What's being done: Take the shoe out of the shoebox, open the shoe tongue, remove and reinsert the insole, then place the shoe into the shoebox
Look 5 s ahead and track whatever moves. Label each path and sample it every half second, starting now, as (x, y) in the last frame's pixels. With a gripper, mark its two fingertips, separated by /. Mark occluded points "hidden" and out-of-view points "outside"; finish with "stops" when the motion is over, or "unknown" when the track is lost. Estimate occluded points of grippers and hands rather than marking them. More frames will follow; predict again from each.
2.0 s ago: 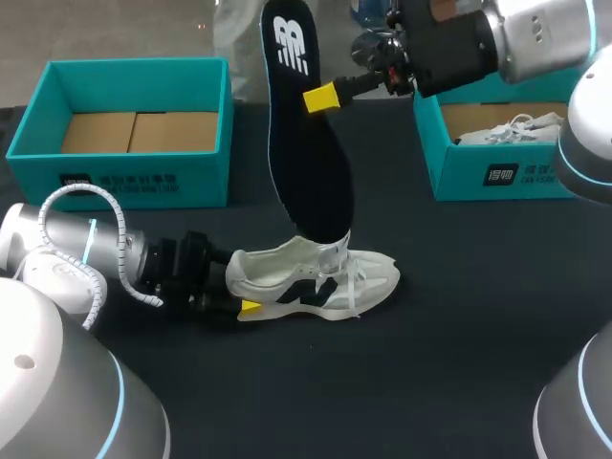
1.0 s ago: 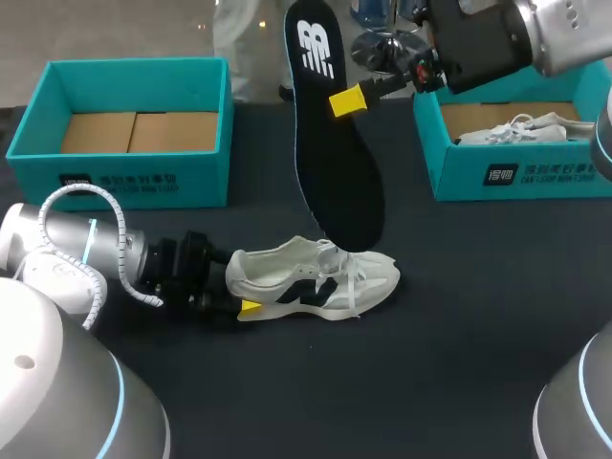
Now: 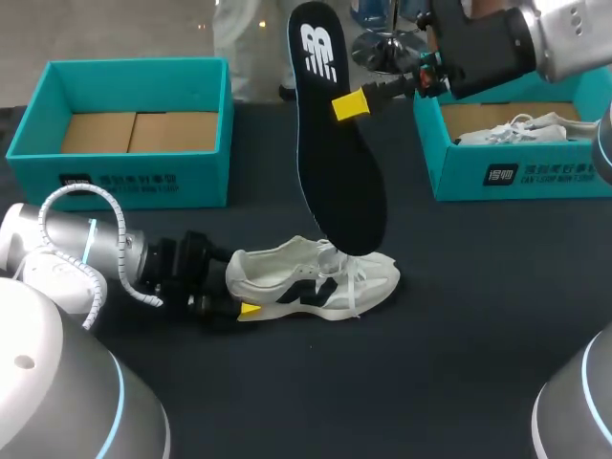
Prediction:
robot's left gripper: (259, 271)/(258, 309) (252, 265)/(252, 304) (250, 264)/(248, 302) (249, 264)/(248, 303) (248, 262)/(247, 302) (241, 258)/(241, 297) (240, 255)/(239, 294) (240, 255)/(239, 294) (239, 254)/(237, 294) (237, 248)/(234, 287) (246, 241)/(242, 282)

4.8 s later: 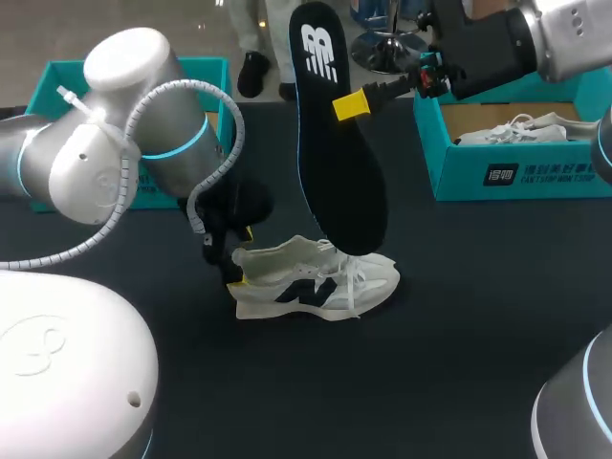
white sneaker: (313, 280) (313, 280) (313, 280) (313, 280) (313, 280) (313, 280) (313, 280) (313, 280) (310, 280) (303, 270) (298, 258)
robot's left gripper: (244, 244)/(241, 284) (245, 238)/(243, 279) (246, 237)/(246, 278) (248, 237)/(247, 278) (250, 236)/(250, 277) (269, 224)/(269, 263) (297, 226)/(298, 263) (305, 237)/(306, 261) (304, 253)/(305, 255) (302, 251)/(302, 253) (297, 235)/(295, 237)

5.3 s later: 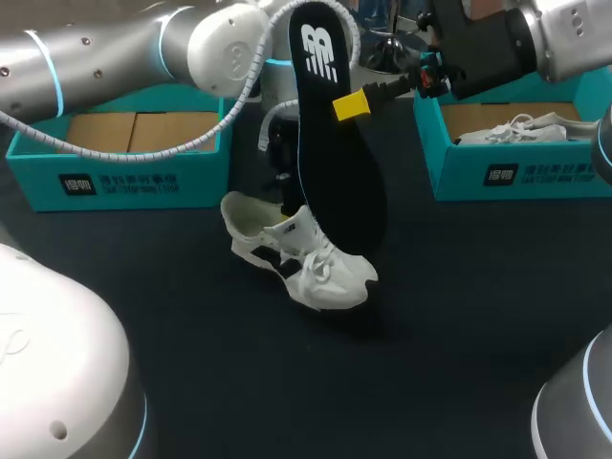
white sneaker: (299, 253) (298, 250) (299, 250) (310, 255) (318, 264) (321, 273) stops
black and blue insole: (336, 133) (336, 133) (336, 133) (336, 133) (336, 133) (336, 133) (336, 133) (336, 133) (336, 133) (340, 132) (361, 125)
robot's left gripper: (298, 230)/(296, 231) (300, 232)/(297, 232) (306, 231)/(304, 230) (318, 238)/(315, 238) (331, 250)/(329, 249) (344, 260)/(332, 257) (371, 246)/(325, 243) (365, 210)/(315, 216) (347, 184)/(300, 197) (315, 153)/(268, 170) (309, 134)/(265, 157)
robot's right gripper: (336, 111)/(336, 111) (336, 111)/(336, 111) (336, 111)/(336, 111) (336, 111)/(336, 111) (336, 111)/(336, 111) (336, 111)/(336, 111) (336, 111)/(336, 111) (336, 111)/(336, 111) (336, 111)/(336, 111) (336, 111)/(336, 111) (351, 100)/(351, 100)

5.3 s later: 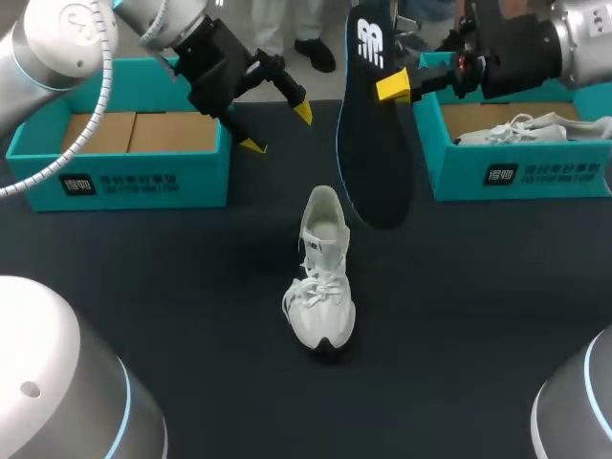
black and blue insole: (374, 121) (383, 115) (392, 101) (394, 85) (374, 79) (355, 91) (351, 92) (348, 93) (345, 92) (336, 93) (327, 94)
robot's left gripper: (307, 123)/(267, 149) (301, 121)/(262, 148) (306, 103)/(271, 135) (308, 83)/(285, 124) (319, 75)/(310, 121) (325, 69)/(323, 117) (334, 81)/(335, 114) (343, 91)/(344, 104) (344, 95)/(344, 98) (336, 93)/(336, 96) (327, 94)/(327, 97)
robot's right gripper: (376, 93)/(376, 94) (393, 86)/(393, 86) (398, 74)/(399, 75) (407, 56)/(407, 57) (387, 52)/(387, 53) (365, 64)/(366, 65) (358, 63)/(358, 64) (354, 67)/(354, 68) (356, 56)/(359, 66) (374, 37)/(383, 83) (389, 38)/(400, 85)

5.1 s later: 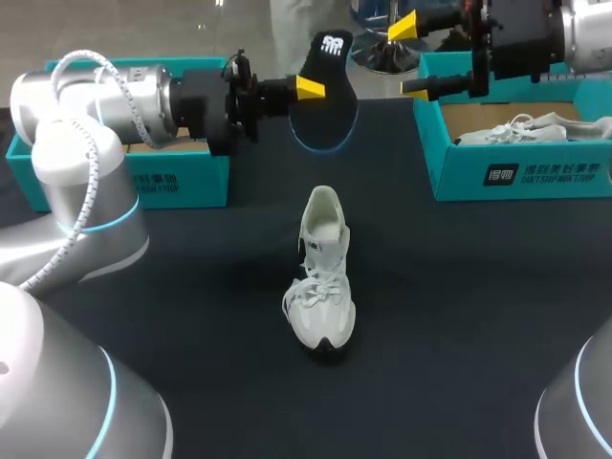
black and blue insole: (325, 94) (326, 92) (327, 90) (325, 90) (318, 100) (316, 106) (320, 119) (317, 120) (318, 126) (320, 133) (324, 138)
robot's left gripper: (323, 94)/(324, 97) (322, 88)/(322, 92) (325, 88)/(325, 91) (324, 87)/(324, 91) (316, 100)/(316, 104) (313, 101)/(313, 106) (318, 116)/(319, 119) (313, 111)/(313, 112) (313, 111)/(313, 111) (316, 114)/(316, 113) (320, 116)/(319, 113)
robot's right gripper: (389, 38)/(400, 85) (408, 63)/(418, 111) (437, 69)/(444, 118) stops

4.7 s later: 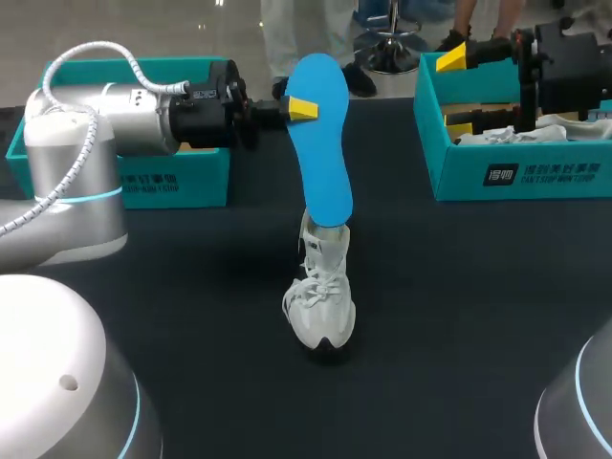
robot's right gripper: (436, 70)/(444, 119) (436, 70)/(444, 118) (436, 70)/(444, 118) (423, 66)/(442, 109) (391, 60)/(427, 98) (379, 59)/(423, 96) (342, 72)/(397, 92) (322, 78)/(385, 90) (310, 84)/(375, 89) (305, 91)/(372, 89) (302, 92)/(369, 89)

